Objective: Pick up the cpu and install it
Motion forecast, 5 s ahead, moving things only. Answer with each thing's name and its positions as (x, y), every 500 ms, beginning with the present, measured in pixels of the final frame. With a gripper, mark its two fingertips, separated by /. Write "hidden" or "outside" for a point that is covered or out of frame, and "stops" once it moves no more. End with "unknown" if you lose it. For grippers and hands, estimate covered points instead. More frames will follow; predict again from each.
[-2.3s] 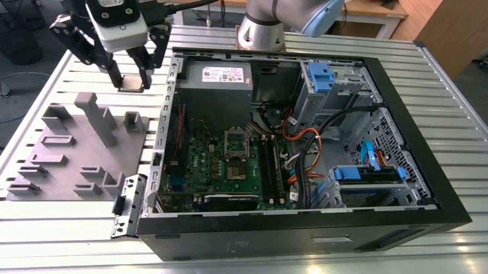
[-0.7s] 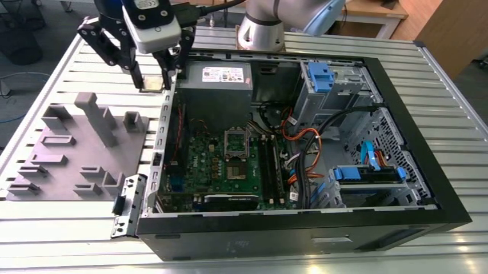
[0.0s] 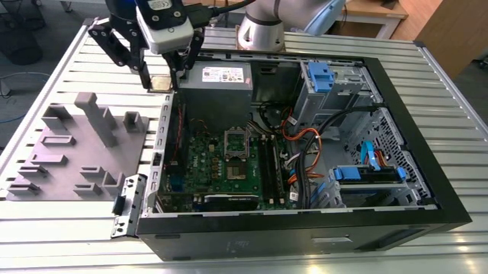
square silver CPU chip: (161, 84) (168, 84) (175, 85) (182, 85) (188, 86) (194, 86) (201, 86) (211, 87) (219, 87) (223, 87) (224, 88)
gripper: (177, 92)/(152, 91) (183, 92)/(158, 91) (190, 92)/(165, 91) (196, 92)/(172, 91) (203, 92)/(178, 91) (209, 92)/(184, 91) (216, 92)/(192, 92) (224, 92)/(200, 92) (232, 92)/(208, 92) (238, 93)/(214, 92) (238, 93)/(214, 92)

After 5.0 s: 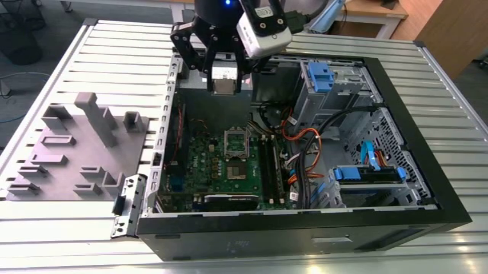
square silver CPU chip: (224, 88) (224, 89) (224, 91) (224, 93) (224, 96) (223, 99) stops
gripper: (238, 93)/(214, 92) (238, 94)/(214, 93) (238, 96)/(214, 95) (238, 99)/(214, 98) (237, 102)/(214, 101) (237, 105)/(214, 104) stops

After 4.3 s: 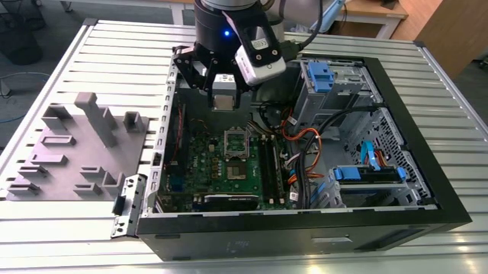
square silver CPU chip: (223, 103) (223, 103) (223, 103) (223, 103) (223, 104) (223, 107) (223, 111) (223, 115) (223, 119) (224, 124) (229, 128)
gripper: (237, 108)/(215, 108) (237, 108)/(215, 108) (237, 109)/(215, 108) (237, 109)/(215, 109) (237, 109)/(215, 109) (237, 109)/(215, 109) (237, 113)/(215, 113) (237, 119)/(215, 118) (237, 124)/(215, 124) (237, 129)/(216, 128) (241, 132)/(220, 132)

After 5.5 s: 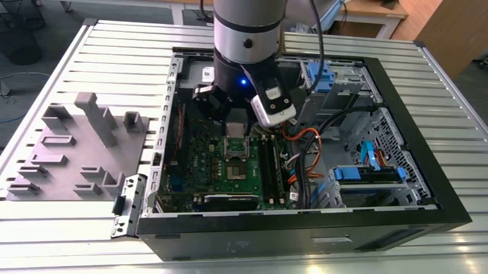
square silver CPU chip: (236, 131) (237, 135) (238, 138) (238, 139) (238, 139) (238, 140) (238, 141) (236, 144) (236, 148) (235, 152) (235, 156)
gripper: (248, 135)/(228, 135) (250, 138)/(230, 138) (251, 142)/(231, 142) (250, 143)/(231, 143) (250, 143)/(231, 143) (250, 143)/(231, 143) (250, 144)/(230, 144) (249, 147)/(230, 147) (248, 150)/(229, 150) (248, 155)/(229, 155) (248, 159)/(229, 159)

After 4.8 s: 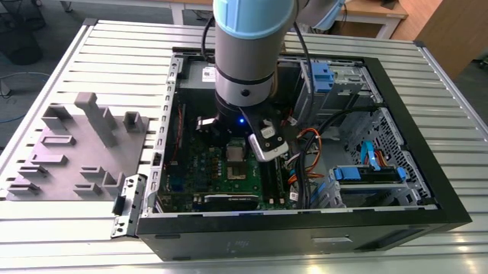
square silver CPU chip: (235, 155) (234, 158) (234, 161) (234, 161) (234, 162) (234, 164) (234, 165) stops
gripper: (248, 158)/(229, 158) (247, 162)/(229, 162) (247, 164)/(229, 164) (247, 165)/(229, 165) (247, 165)/(229, 165) (247, 167)/(229, 167) (247, 169)/(229, 169) stops

